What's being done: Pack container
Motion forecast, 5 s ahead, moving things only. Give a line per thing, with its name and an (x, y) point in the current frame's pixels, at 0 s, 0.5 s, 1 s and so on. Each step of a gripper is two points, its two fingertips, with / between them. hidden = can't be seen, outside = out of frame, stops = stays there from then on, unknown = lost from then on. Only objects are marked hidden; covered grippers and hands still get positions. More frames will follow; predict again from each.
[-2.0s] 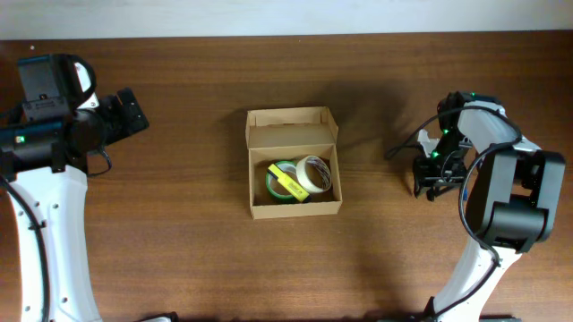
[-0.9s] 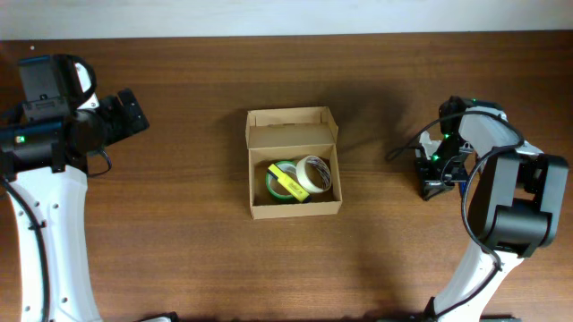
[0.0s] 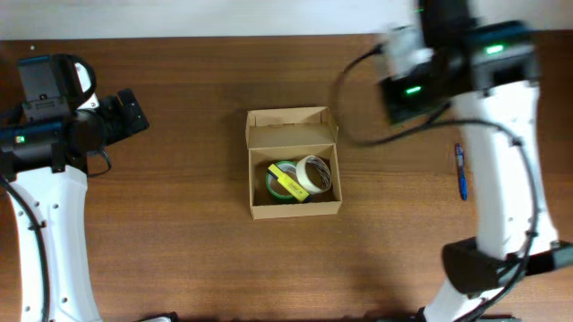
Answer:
cardboard box with hinged lid: (294, 164) (294, 164) (297, 172) stops
yellow highlighter: (288, 182) (288, 182) (288, 192) stops
green tape roll: (284, 180) (284, 180) (286, 188) stops
cream masking tape roll: (313, 174) (313, 174) (317, 187) (318, 191) stops
robot's right gripper: (385, 107)/(386, 107) (305, 191)/(305, 191) (308, 220)/(322, 205) (295, 177)/(311, 161) (424, 107)/(451, 105) (454, 175)/(477, 179) (450, 189)/(465, 190) (454, 181)/(470, 182) (453, 180)/(466, 180) (463, 183)/(469, 183) (466, 183)/(467, 183)

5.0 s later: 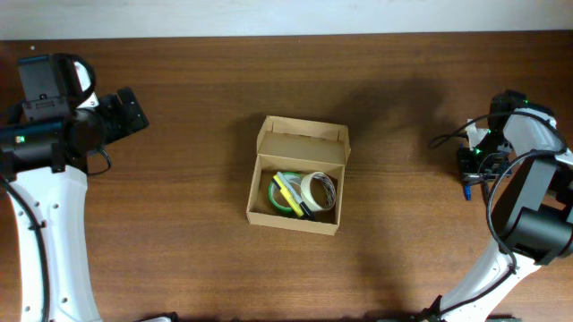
blue pen: (466, 172) (466, 172) (470, 162) (486, 136) hidden hidden (428, 130) stops
robot's right gripper: (466, 183)/(467, 183) (466, 183)/(467, 183) (466, 180)/(466, 180) (490, 130)/(491, 130) (368, 105)/(368, 105) (331, 121)/(331, 121) (451, 106)/(451, 106) (489, 165)/(508, 170) (483, 168)/(500, 173) (489, 159)/(502, 160) (478, 175)/(491, 176)

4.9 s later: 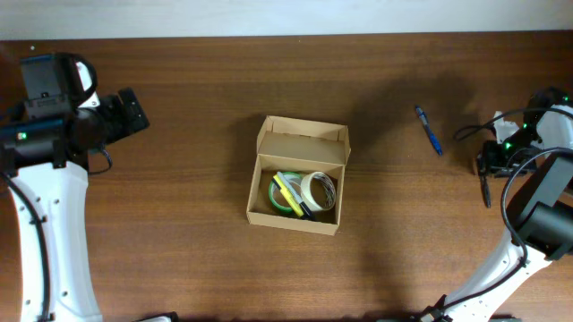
black pen: (483, 179) (488, 179) (492, 165) (478, 106) (350, 108) (294, 186) (296, 198) (299, 202) stops
robot's right gripper: (481, 172)/(494, 173) (481, 178)/(488, 178) (484, 180)/(484, 180) (494, 81)/(495, 81) (326, 102)/(326, 102) (294, 190)/(294, 189) (297, 214)/(301, 208) (288, 204)/(299, 186) (366, 78)/(405, 64) (439, 140)/(477, 139) (439, 121)/(471, 111)

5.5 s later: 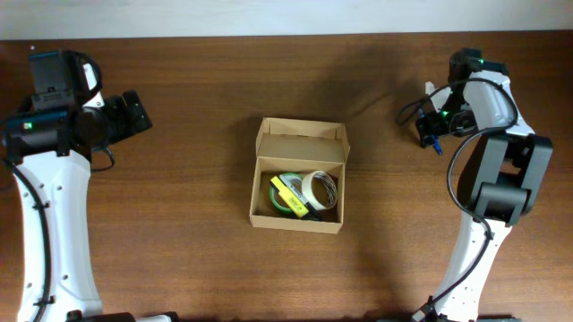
blue pen: (428, 130) (429, 129) (430, 129) (430, 127) (415, 104) (350, 54) (238, 135) (266, 191) (286, 200) (307, 210) (301, 209)
robot's right gripper: (424, 146)/(457, 135) (423, 144)/(444, 138) (430, 140)/(441, 137) (432, 138)/(432, 138) (428, 108)/(429, 108) (337, 58)/(337, 58) (241, 152)/(241, 151) (276, 196)/(276, 196) (299, 200)/(299, 199) (315, 218)/(315, 217) (322, 201)/(322, 200)

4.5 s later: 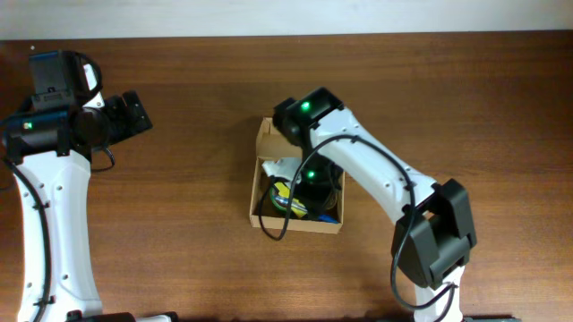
blue pen: (307, 210) (301, 209) (298, 210) (298, 212) (297, 215) stops
robot's left gripper: (93, 137)/(141, 115) (93, 137)/(141, 115) (93, 137)/(141, 115) (93, 136)/(141, 114) (91, 128)/(140, 107) (53, 116)/(115, 98) (72, 104)/(94, 99) (143, 117)/(143, 117) (189, 133)/(189, 133) (225, 131)/(225, 131) (255, 133)/(255, 133)
robot's right gripper: (315, 218)/(315, 217) (322, 201)/(322, 200) (298, 224)/(305, 208) (293, 215)/(303, 197) (284, 113)/(328, 63) (432, 42)/(510, 33) (484, 106)/(543, 114) (473, 156)/(474, 156) (420, 163)/(420, 163) (385, 167)/(385, 167) (340, 175)/(340, 175)

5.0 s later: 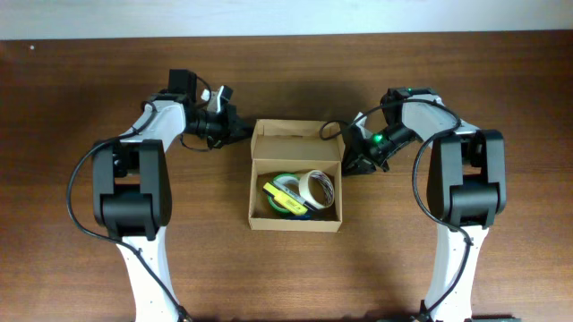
cardboard box with hinged lid: (296, 175) (297, 170) (300, 171) (302, 171) (304, 170) (305, 168) (301, 169) (300, 166) (300, 162) (300, 158) (302, 156)
robot's left gripper: (255, 133)/(255, 133) (262, 124)/(262, 124) (265, 121)/(265, 121) (268, 117)/(268, 117) (269, 115)/(269, 115) (264, 121)/(264, 121) (258, 131)/(258, 130) (248, 134)/(259, 125) (260, 119)/(263, 117) (270, 118)/(270, 118) (273, 116)/(273, 116)
robot's right gripper: (340, 175)/(340, 175) (335, 161)/(335, 161) (343, 162)/(343, 162) (348, 166)/(348, 166) (349, 166)/(349, 166) (344, 157)/(344, 157) (341, 158)/(341, 158) (339, 158)/(339, 158) (339, 160)/(339, 160) (340, 160)/(340, 160) (341, 157)/(345, 158)

